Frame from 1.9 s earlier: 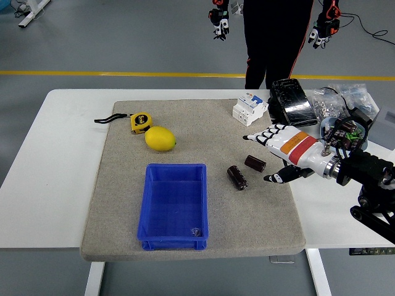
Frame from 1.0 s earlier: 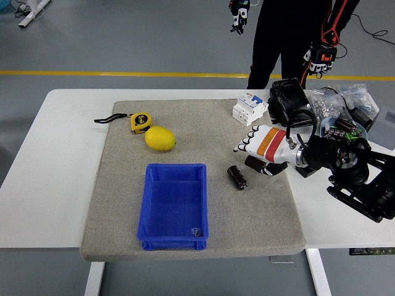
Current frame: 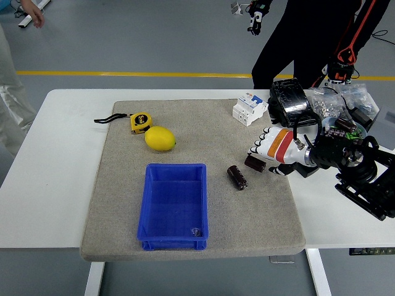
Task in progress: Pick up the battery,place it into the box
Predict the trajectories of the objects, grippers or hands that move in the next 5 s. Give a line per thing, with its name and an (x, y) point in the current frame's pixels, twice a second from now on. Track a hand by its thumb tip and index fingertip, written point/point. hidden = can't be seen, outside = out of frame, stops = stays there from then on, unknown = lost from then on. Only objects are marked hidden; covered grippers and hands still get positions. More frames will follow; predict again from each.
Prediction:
short dark cylindrical battery: (255, 163) (255, 163) (256, 164) (258, 165) (259, 166) (255, 166) (238, 157) (201, 150) (167, 184) (170, 208) (174, 222)
white robot hand: (269, 170)/(248, 154) (264, 170)/(243, 155) (265, 172)/(244, 156) (267, 173)/(247, 158) (267, 174)/(248, 159) (263, 174)/(244, 160) (246, 165)/(228, 149) (210, 159)/(189, 140) (180, 189)/(151, 170) (187, 195)/(148, 165) (211, 183)/(178, 150)
gloved human hand on the left: (259, 28)/(257, 35) (272, 28)/(268, 36) (263, 32)/(260, 40) (265, 33)/(261, 40) (264, 33)/(261, 40) (261, 32)/(258, 39) (255, 32)/(252, 39) (222, 34)/(219, 41) (178, 39)/(176, 46) (177, 46)/(174, 52) outside
gloved human hand on the right: (322, 74)/(327, 86) (323, 73)/(327, 85) (328, 74)/(333, 85) (324, 73)/(327, 85) (318, 72)/(322, 86) (314, 71)/(319, 85) (311, 72)/(316, 86) (284, 69)/(290, 80) (245, 55)/(251, 65) (272, 51)/(279, 57) (282, 61)/(287, 71)
bare human hand: (36, 23)/(41, 27) (31, 34)/(36, 39) (51, 32)/(54, 36) outside outside outside outside outside outside outside outside

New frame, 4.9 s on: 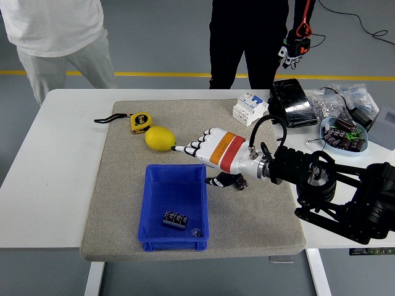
short dark cylindrical battery: (175, 220) (171, 230) stops
long dark cylindrical battery: (237, 178) (237, 178) (237, 178) (237, 178) (237, 178) (237, 178) (238, 178) (237, 178) (233, 164) (205, 169) (178, 181)
white robot hand: (206, 181)/(172, 148) (234, 191)/(205, 157) (244, 190)/(219, 157) (248, 191)/(225, 159) (246, 191)/(227, 162) (244, 191)/(228, 163) (244, 191)/(231, 163) (242, 190)/(231, 162) (238, 178)/(227, 150) (211, 183)/(197, 154) (186, 191)/(166, 159)
gloved human hand on the left: outside (221, 26)/(215, 32) (248, 19)/(246, 24) (266, 13)/(262, 18) (265, 13)/(261, 18) (266, 13)/(262, 18) (272, 11)/(268, 17) stops
gloved human hand on the right: (280, 59)/(285, 68) (293, 70)/(298, 80) (299, 60)/(303, 72) (303, 46)/(308, 58) (304, 41)/(309, 54) stops

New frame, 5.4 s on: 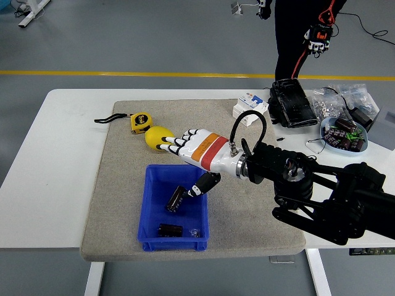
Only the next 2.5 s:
white robot hand: (186, 195)/(157, 147) (184, 166)/(170, 123) (207, 131)/(198, 99) (252, 101)/(235, 91) (275, 87)/(259, 92) (289, 89)/(269, 92)
gloved human hand on the left: (269, 14)/(265, 19) (262, 15)/(258, 21) (249, 24)/(245, 30) (215, 40)/(207, 48) (177, 67)/(162, 77) (190, 185)/(176, 197)
gloved human hand on the right: (304, 41)/(309, 54) (303, 56)/(309, 67) (302, 71)/(308, 81) (303, 75)/(308, 84) (293, 68)/(294, 74) outside

